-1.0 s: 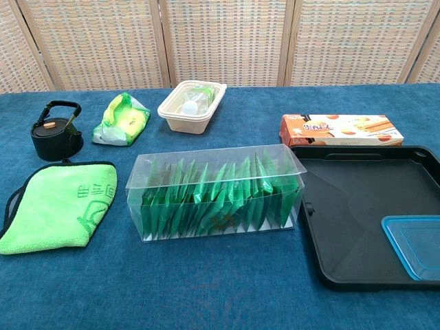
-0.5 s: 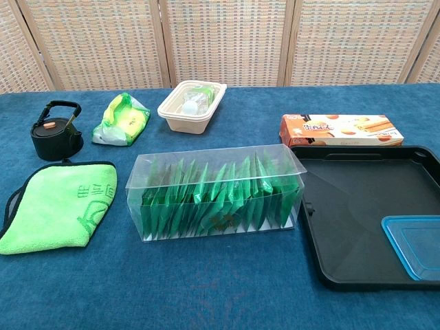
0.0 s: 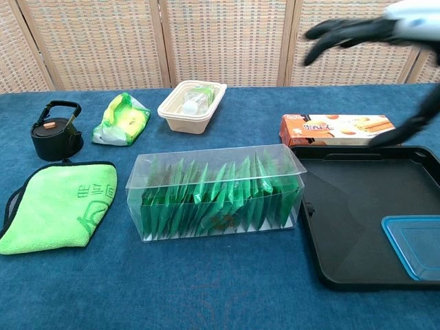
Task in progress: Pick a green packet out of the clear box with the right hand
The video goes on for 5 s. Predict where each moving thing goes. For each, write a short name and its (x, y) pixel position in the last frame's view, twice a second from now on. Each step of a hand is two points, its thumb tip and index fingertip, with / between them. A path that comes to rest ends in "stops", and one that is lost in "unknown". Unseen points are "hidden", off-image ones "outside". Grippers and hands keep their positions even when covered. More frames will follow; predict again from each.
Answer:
clear plastic box with hinged lid: (215, 192) (215, 192) (215, 191) (211, 189) (206, 174) (206, 167) (203, 168) (203, 170) (203, 172) stops
bunch of green packets: (238, 195) (238, 195) (238, 195) (233, 192) (230, 190) stops
right robot hand: (369, 144)/(305, 64) (269, 177)/(221, 119) (260, 180)/(221, 137) (248, 163)/(219, 140) (230, 118)/(210, 104) (221, 97)/(209, 113) (217, 97)/(210, 121) (219, 102)/(197, 50) (236, 132)/(184, 85) (265, 166)/(208, 137) (258, 179)/(211, 154)

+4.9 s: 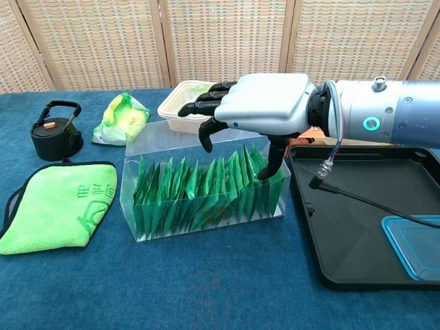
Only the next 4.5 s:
bunch of green packets: (228, 189) (228, 189) (224, 190) (222, 190) (221, 190) (225, 185) (234, 155) (261, 96) (357, 120) (406, 173)
right robot hand: (259, 177)/(209, 151) (253, 184)/(219, 164) (240, 182)/(216, 169) (232, 175)/(224, 173) (228, 175)/(224, 175) (230, 168)/(225, 168) (237, 132)/(232, 131) (276, 65)/(268, 63) (380, 90)/(370, 89) (436, 151)/(423, 151)

